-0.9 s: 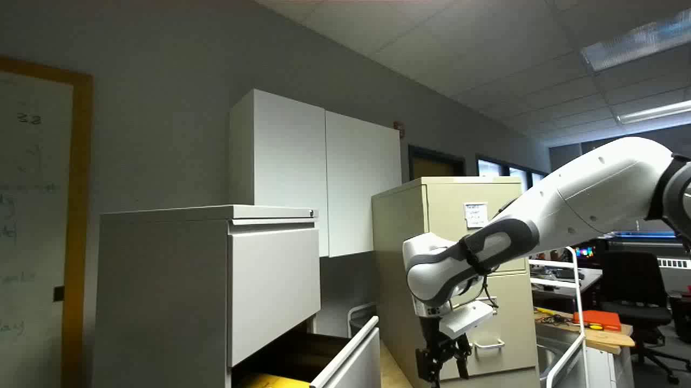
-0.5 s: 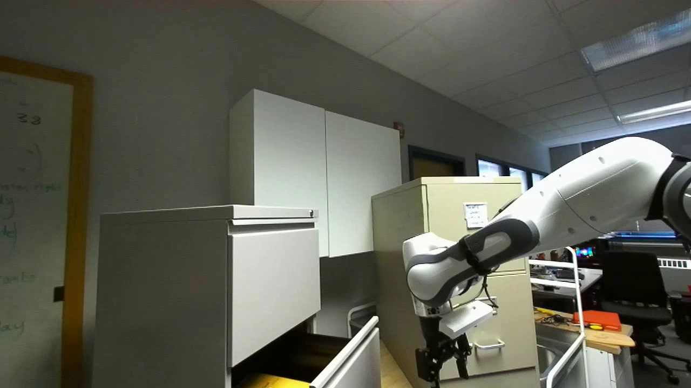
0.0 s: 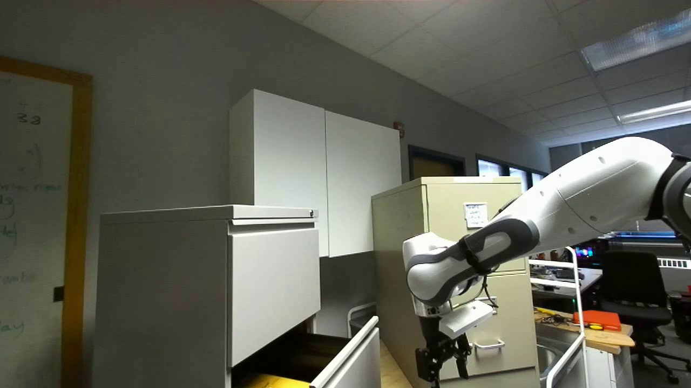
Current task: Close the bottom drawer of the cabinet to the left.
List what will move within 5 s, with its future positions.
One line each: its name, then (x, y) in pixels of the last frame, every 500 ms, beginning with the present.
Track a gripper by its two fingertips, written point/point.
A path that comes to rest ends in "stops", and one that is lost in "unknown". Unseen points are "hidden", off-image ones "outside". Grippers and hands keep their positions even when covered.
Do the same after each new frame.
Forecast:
light gray cabinet drawer: (326, 364) (326, 364) (326, 364) (326, 364) (326, 364) (325, 364) (322, 365) (318, 365) (312, 365) (304, 366) (294, 367)
gripper: (464, 378)/outside (464, 378)/outside (463, 378)/outside (454, 374)/(429, 386) (419, 364)/(406, 363) (396, 359)/(396, 359) (371, 350)/(370, 350) (357, 347)/(356, 346) (344, 344)/(344, 344) (327, 341)/(327, 341) (307, 339)/(307, 339)

